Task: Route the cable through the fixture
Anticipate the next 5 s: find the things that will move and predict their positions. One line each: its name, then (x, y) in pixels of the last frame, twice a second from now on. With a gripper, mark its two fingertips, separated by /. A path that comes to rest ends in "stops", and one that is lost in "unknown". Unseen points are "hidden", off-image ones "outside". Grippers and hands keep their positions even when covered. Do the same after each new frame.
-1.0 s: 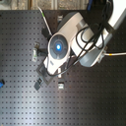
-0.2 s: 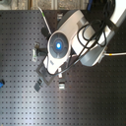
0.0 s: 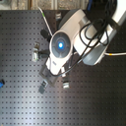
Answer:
white cable with colored tape: (71, 55) (71, 52) (70, 51) (69, 49) (69, 47) (70, 47) (72, 47) (71, 48) (71, 49) (71, 50) (72, 50)
robot's right gripper: (62, 54)/(63, 53) (63, 52)/(64, 51) (62, 50)/(62, 49) (61, 48)/(62, 47) (60, 47)/(61, 46) (63, 47)/(64, 47) (65, 47)/(66, 47) (63, 44)/(64, 44) (63, 44)/(64, 45) (63, 45)/(64, 46) (65, 46)/(66, 47)

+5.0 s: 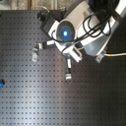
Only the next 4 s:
robot's right gripper: (65, 46)/(66, 47) (66, 47)/(66, 48) (65, 45)/(65, 46) (65, 47)/(66, 48) (65, 47)/(66, 48) (70, 45)/(71, 46) (72, 43)/(73, 44) (66, 42)/(67, 43) (63, 43)/(64, 43)

